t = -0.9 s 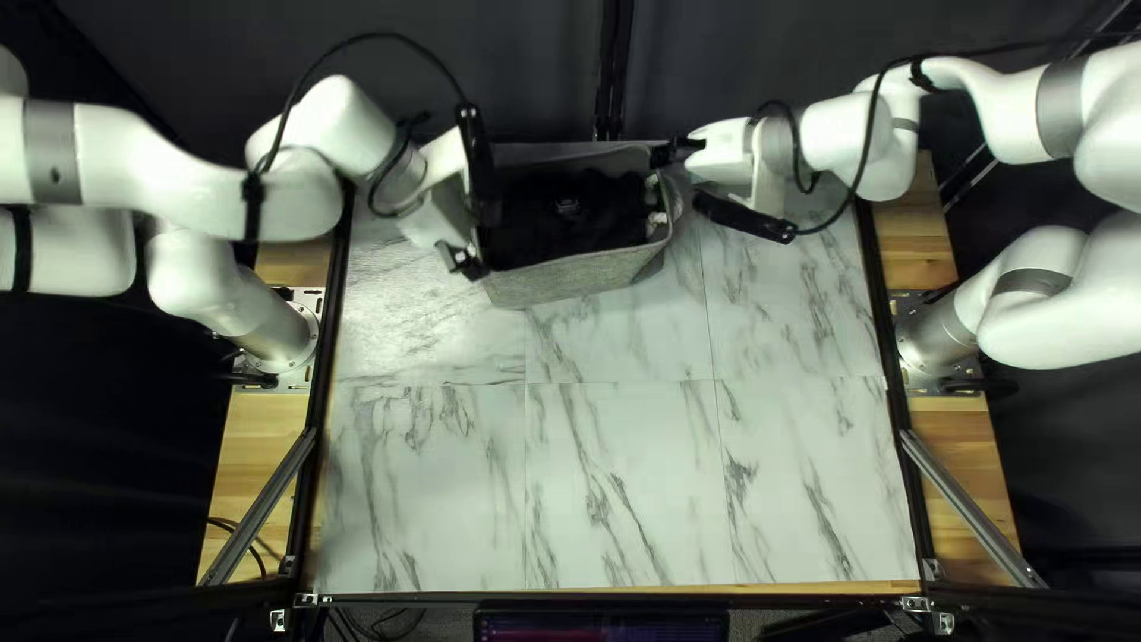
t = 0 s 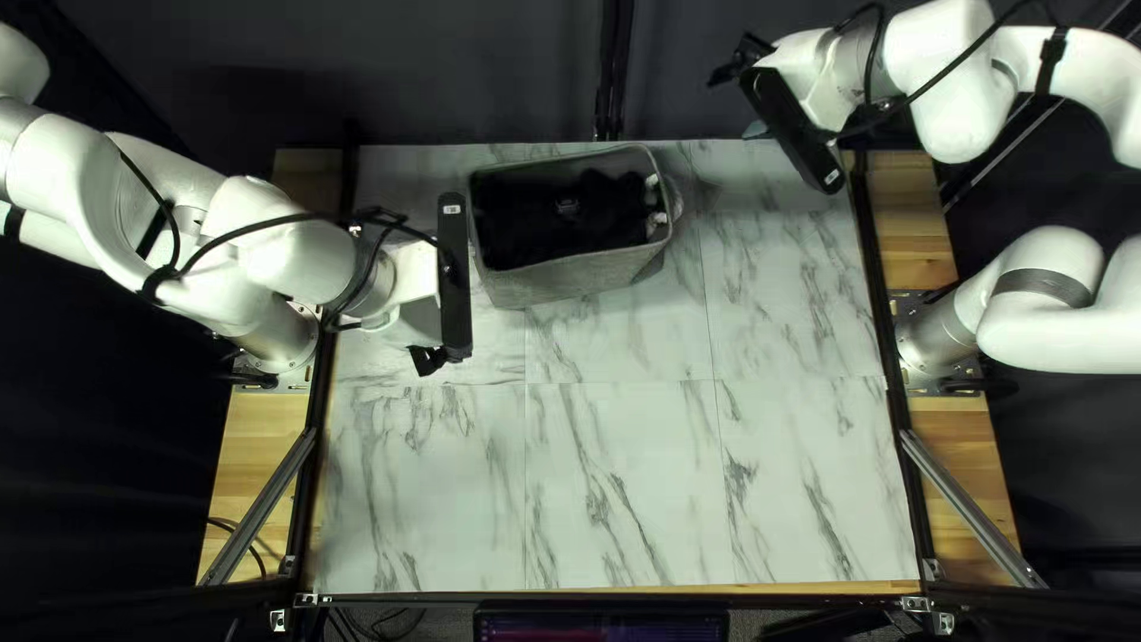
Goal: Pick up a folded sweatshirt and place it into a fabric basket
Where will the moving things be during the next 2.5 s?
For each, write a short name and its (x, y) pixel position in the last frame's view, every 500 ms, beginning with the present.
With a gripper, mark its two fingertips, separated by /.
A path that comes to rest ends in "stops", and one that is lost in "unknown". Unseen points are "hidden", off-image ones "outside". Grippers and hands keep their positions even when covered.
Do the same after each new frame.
robot's left gripper: (455, 289)/(458, 353) (454, 293)/(457, 359) (441, 295)/(448, 362) (430, 290)/(438, 356) stops
robot's right gripper: (751, 131)/(716, 82) (754, 138)/(719, 90) (754, 138)/(719, 90) (755, 138)/(719, 90) (777, 155)/(745, 97) (831, 85)/outside

